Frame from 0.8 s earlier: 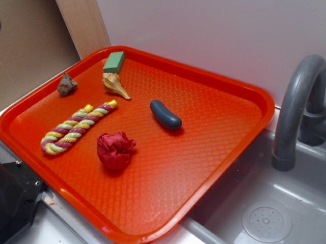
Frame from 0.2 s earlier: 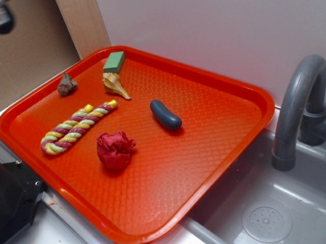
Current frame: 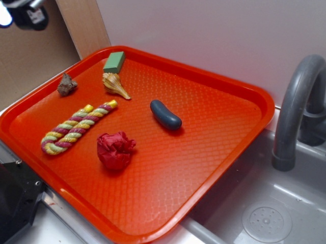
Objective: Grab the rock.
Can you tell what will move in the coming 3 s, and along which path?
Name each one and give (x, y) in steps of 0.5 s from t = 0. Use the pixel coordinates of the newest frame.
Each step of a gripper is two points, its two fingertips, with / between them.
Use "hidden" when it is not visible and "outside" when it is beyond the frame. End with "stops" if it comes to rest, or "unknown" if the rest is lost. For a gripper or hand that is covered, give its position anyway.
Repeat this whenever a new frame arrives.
brown rock: (67, 85) (67, 85) (67, 85) (71, 84) (69, 86) (61, 84) (62, 59)
robot's right gripper: (6, 21)/(34, 23) (23, 42)/(58, 38) (42, 63)/(74, 59) (56, 81)/(86, 79) (62, 87)/(84, 87) (54, 86)/(76, 89) (63, 43)/(86, 49)

